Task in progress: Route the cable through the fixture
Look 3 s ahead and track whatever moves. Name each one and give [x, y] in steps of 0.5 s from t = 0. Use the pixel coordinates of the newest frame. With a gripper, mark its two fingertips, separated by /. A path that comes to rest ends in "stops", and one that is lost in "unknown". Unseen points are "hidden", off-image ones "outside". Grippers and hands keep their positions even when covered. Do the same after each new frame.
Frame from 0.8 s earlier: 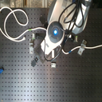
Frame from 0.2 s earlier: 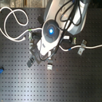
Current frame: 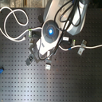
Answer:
robot's right gripper: [51, 42]/[52, 41] [50, 45]/[51, 44] [55, 44]/[56, 44] [55, 43]/[56, 43] [52, 43]/[53, 42] [53, 42]/[53, 42] [51, 42]/[52, 41]

